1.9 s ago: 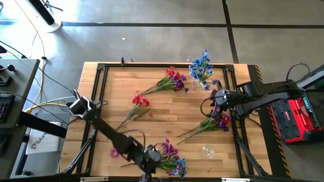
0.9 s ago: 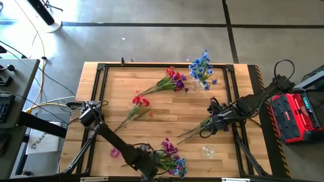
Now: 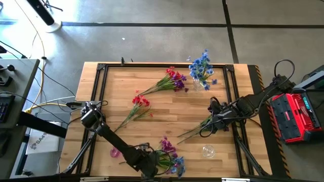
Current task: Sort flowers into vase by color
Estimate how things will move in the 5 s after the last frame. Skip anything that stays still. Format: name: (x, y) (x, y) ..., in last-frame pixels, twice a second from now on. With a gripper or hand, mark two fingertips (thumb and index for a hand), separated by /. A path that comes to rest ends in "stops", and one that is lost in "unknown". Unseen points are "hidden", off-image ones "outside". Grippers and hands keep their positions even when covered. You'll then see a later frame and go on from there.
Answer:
blue flower bunch: (160, 164) (160, 163) (160, 163) (163, 164) (172, 155) (180, 136) (186, 112) (192, 89) (201, 73) (224, 59) (243, 54)
robot's left gripper: (150, 158)/(151, 162) (153, 160)/(153, 165) (152, 158)/(153, 163) (152, 163)/(152, 163) (157, 164)/(157, 164) (165, 128)/(165, 128) (181, 111)/(181, 111) (183, 98)/(183, 98) (181, 91)/(181, 92) (172, 86)/(173, 88) (170, 82)/(171, 85)
robot's right gripper: (204, 124)/(211, 116) (205, 124)/(212, 116) (205, 124)/(212, 116) (205, 126)/(212, 118) (202, 127)/(208, 119) (206, 106)/(210, 102) (192, 121)/(193, 110) (185, 96)/(189, 88) (184, 82)/(184, 81) (215, 62)/(215, 62) (234, 56)/(234, 56)

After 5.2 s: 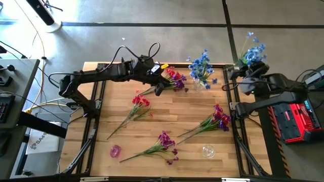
blue flower bunch: (248, 56) (234, 68) (222, 63) (211, 63) (212, 65) (207, 68) (206, 69) stops
robot's left gripper: (169, 83)/(170, 85) (169, 81)/(170, 83) (169, 83)/(170, 85) (169, 83)/(170, 85) (168, 83)/(169, 86) (168, 83)/(169, 85) (168, 83)/(170, 85) (169, 83)/(170, 85) (169, 82)/(170, 85) (164, 86)/(166, 88) (156, 97)/(157, 99)
robot's right gripper: (238, 60)/(238, 60) (225, 72)/(225, 72) (217, 65)/(217, 65) (208, 66)/(208, 66) (209, 65)/(209, 65) (203, 73)/(203, 73) (200, 77)/(204, 74) (203, 76)/(211, 70) (210, 75)/(217, 70) (205, 75)/(209, 70) (196, 87)/(199, 82)

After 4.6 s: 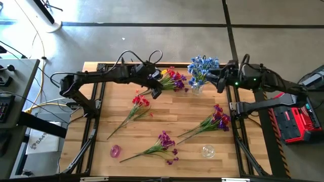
red flower bunch: (133, 113) (133, 113) (133, 113) (133, 112) (133, 111) (133, 110) (129, 112) (123, 116) (116, 126) (114, 137) (115, 136)
robot's left gripper: (162, 87)/(164, 89) (155, 98)/(156, 101) (147, 97)/(149, 98) (131, 107)/(133, 109) (131, 111)/(135, 115) (131, 111)/(131, 111) (134, 108)/(134, 108) (129, 111)/(129, 111) (119, 135)/(119, 135) (116, 142)/(116, 142) (118, 137)/(118, 137)
robot's right gripper: (204, 76)/(207, 72) (195, 89)/(198, 83) (195, 88)/(198, 84) (193, 89)/(197, 84) (190, 91)/(194, 86) (189, 90)/(194, 86) (187, 97)/(193, 95) (187, 99)/(193, 96) (190, 108)/(195, 105) stops

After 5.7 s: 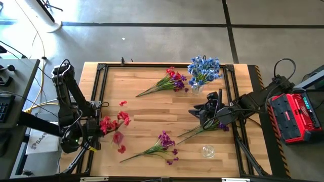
red flower bunch: (115, 126) (118, 126) (121, 126) (122, 123) (118, 118) (113, 114) stops
human hand: outside outside outside outside (266, 92)/(262, 94) (282, 134)/(278, 136) outside outside outside outside outside
robot's left gripper: (118, 128)/(118, 128) (117, 127)/(117, 131) (114, 120)/(113, 126) (112, 102)/(111, 107) (111, 89)/(111, 94) (117, 84)/(117, 89) (136, 84)/(138, 89) (146, 75)/(149, 79) (149, 77)/(152, 80) (149, 83)/(151, 86) (149, 86)/(151, 89)

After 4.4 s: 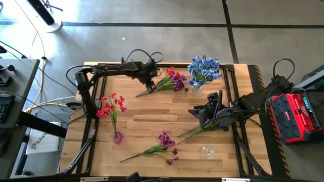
red flower bunch: (162, 81) (162, 81) (162, 81) (163, 77) (167, 63) (170, 55) (174, 64) (178, 83) (180, 91) stops
robot's left gripper: (149, 81)/(151, 85) (149, 85)/(151, 89) (150, 87)/(151, 89) (151, 85)/(151, 85) (151, 75)/(151, 75) (153, 72)/(153, 72) (158, 83)/(158, 83) (158, 100)/(158, 100) (160, 104)/(160, 104) (163, 106)/(163, 106) (165, 102)/(163, 107)
robot's right gripper: (189, 111)/(194, 108) (189, 109)/(194, 107) (189, 109)/(194, 107) (189, 109)/(194, 107) (188, 111)/(193, 108) (187, 111)/(192, 109) (175, 112)/(178, 106) (167, 103)/(169, 95) (166, 101)/(167, 96) (167, 99)/(167, 99) (166, 100)/(166, 100)

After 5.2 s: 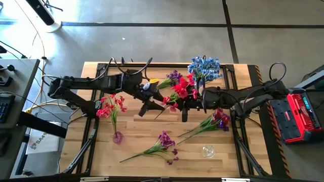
red flower bunch: (179, 95) (179, 94) (174, 86) (151, 74) (123, 85) (118, 93) (94, 83) (86, 117) (92, 130) (65, 133) (65, 149)
robot's left gripper: (167, 103)/(165, 108) (170, 104)/(170, 107) (168, 98)/(168, 98) (148, 86)/(148, 86) (127, 92)/(127, 92) (124, 99)/(124, 99) (111, 92)/(111, 92) (103, 123)/(103, 123) (105, 131)/(105, 131) (94, 137)/(94, 137) (90, 144)/(90, 144)
robot's right gripper: (166, 100)/(166, 100) (166, 100)/(166, 100) (169, 102)/(169, 97) (182, 108)/(183, 102) (180, 118)/(182, 112) (179, 117)/(180, 112) (177, 114)/(179, 109) (177, 114)/(179, 109) (176, 114)/(178, 109) stops

